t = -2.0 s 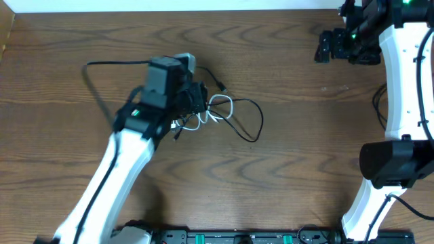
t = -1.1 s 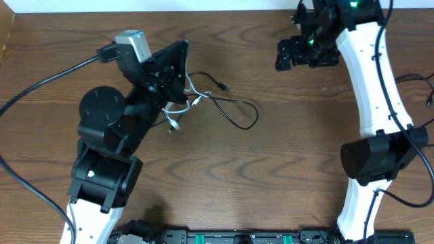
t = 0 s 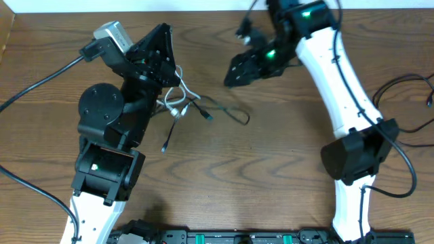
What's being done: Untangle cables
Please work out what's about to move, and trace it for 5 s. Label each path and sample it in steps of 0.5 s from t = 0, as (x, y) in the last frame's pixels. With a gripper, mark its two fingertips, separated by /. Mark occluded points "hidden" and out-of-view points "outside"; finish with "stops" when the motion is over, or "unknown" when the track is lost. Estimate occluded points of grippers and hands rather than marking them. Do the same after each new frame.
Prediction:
white USB cable: (177, 91) (170, 95) (158, 92) (156, 106) (167, 138) (167, 138) (167, 138) (167, 138) (169, 137) (176, 136) (178, 124)
short black USB cable: (199, 110) (199, 108) (201, 108) (204, 108) (206, 107) (207, 109) stops
robot's left gripper: (164, 25)/(165, 25) (153, 23)/(155, 23) (124, 11)/(125, 11) (92, 10)/(93, 9) (139, 60)/(140, 59) (177, 125)/(193, 125) (166, 128)/(184, 129) (148, 132)/(181, 131) (140, 133)/(174, 132) (158, 141)/(181, 139) (171, 130)/(172, 130)
robot's right gripper: (222, 86)/(243, 80) (206, 101)/(217, 95) (216, 106)/(216, 106) (231, 115)/(231, 115) (237, 113)/(239, 112) (230, 115)/(251, 108) (227, 116)/(253, 108) stops

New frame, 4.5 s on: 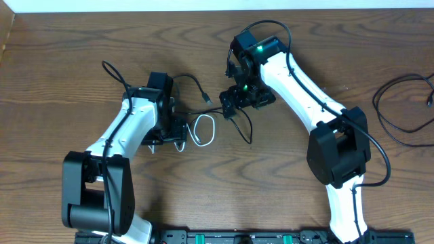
white USB cable: (176, 136) (178, 124) (180, 113) (167, 109) (156, 107) (164, 108) (168, 105) (167, 103) (164, 101) (164, 93) (196, 87)
robot's left gripper: (158, 141)/(181, 139) (171, 130)/(172, 130) (159, 90)/(160, 90) (134, 59)/(136, 59) (121, 69)/(123, 69) (140, 74)/(142, 74) (157, 67)/(158, 67) (156, 60)/(156, 59) (156, 48)/(156, 47) (154, 41)/(154, 40) (153, 79)/(159, 71)
robot's right gripper: (226, 116)/(253, 107) (226, 116)/(253, 107) (224, 116)/(250, 107) (218, 106)/(242, 100) (207, 97)/(228, 84) (191, 106)/(207, 90) (174, 105)/(186, 83) (163, 89)/(173, 67) (156, 89)/(166, 69) (158, 91)/(163, 82) (185, 80)/(185, 80)

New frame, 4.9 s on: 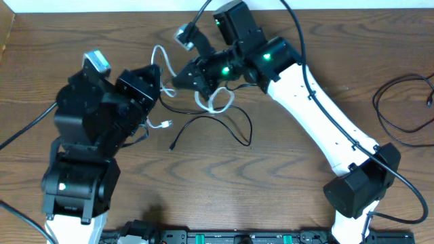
white USB cable: (182, 91) (253, 70) (324, 48) (385, 33) (407, 43) (416, 48) stops
robot's left gripper: (156, 70)/(158, 67) (148, 91)/(172, 74) (147, 90)/(174, 77) (148, 93)/(175, 80) (149, 93)/(175, 80) (149, 93)/(176, 80) (145, 87)/(181, 80) (164, 99)/(198, 101) (173, 116)/(206, 109) (161, 116)/(192, 102) (98, 114)/(126, 90)
robot's right gripper: (177, 83)/(177, 83) (237, 47)/(237, 47) outside (402, 6)/(402, 6) outside (416, 12)/outside outside (331, 37)/(359, 41) (321, 48)/(355, 48) (307, 53)/(339, 53) (227, 85)/(253, 69)

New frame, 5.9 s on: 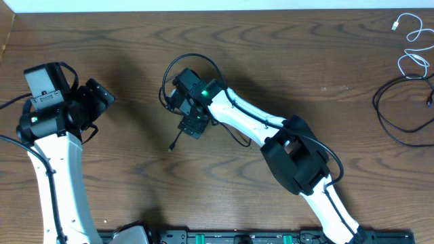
short black USB cable: (207, 115) (206, 117) (224, 112) (307, 83) (399, 145) (411, 146) (424, 144) (425, 144) (418, 147) stops
robot's left gripper: (77, 120)/(104, 94) (78, 121)/(104, 94) (78, 121)/(104, 94) (78, 121)/(105, 95) (79, 122)/(105, 95) (79, 122)/(105, 95) (79, 122)/(105, 96) (79, 122)/(105, 96) (79, 121)/(105, 95) (80, 112)/(106, 86) (95, 113)/(123, 92)
robot's right gripper: (187, 132)/(198, 112) (194, 122)/(197, 118) (204, 99)/(204, 99) (327, 34)/(327, 34) outside outside outside outside outside outside (340, 73)/(379, 72)

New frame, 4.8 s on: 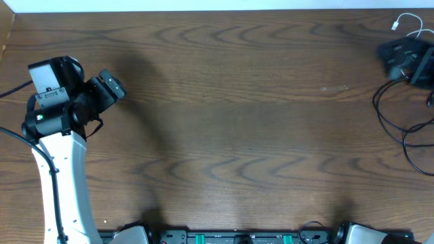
robot's left gripper: (91, 103)/(119, 83) (96, 115)/(124, 94) (96, 115)/(124, 94) (96, 115)/(124, 94) (96, 115)/(124, 94) (96, 115)/(124, 94) (96, 115)/(124, 94) (96, 115)/(124, 94) (96, 115)/(124, 94) (96, 115)/(124, 94) (91, 118)/(121, 98)
robot's right gripper: (371, 52)/(410, 58) (328, 80)/(369, 75) (329, 84)/(369, 83) (330, 85)/(371, 84) (331, 92)/(373, 85) (330, 118)/(374, 107) (318, 137)/(358, 127) (312, 141)/(349, 132) stops

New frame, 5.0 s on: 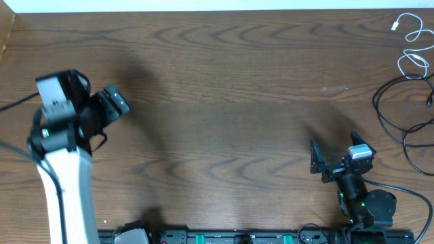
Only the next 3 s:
robot's left gripper: (91, 118)/(121, 98) (106, 120)/(143, 113) (120, 137)/(155, 134) (123, 139)/(158, 138) stops

